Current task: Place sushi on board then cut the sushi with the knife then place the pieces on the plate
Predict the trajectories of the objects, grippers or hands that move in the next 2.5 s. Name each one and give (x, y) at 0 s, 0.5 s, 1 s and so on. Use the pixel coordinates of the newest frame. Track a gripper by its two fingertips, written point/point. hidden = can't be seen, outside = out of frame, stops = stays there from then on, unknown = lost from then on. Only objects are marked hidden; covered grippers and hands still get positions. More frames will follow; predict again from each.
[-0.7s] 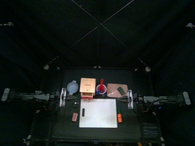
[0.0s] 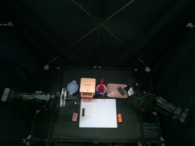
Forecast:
dark green sushi roll: (121, 91) (121, 91) (121, 91) (121, 92) (120, 96) (120, 100)
right gripper: (124, 90)/(123, 89) (124, 93)/(124, 89) (121, 93)/(123, 90) (119, 94)/(123, 92) (119, 98)/(122, 96) (119, 101)/(122, 100)

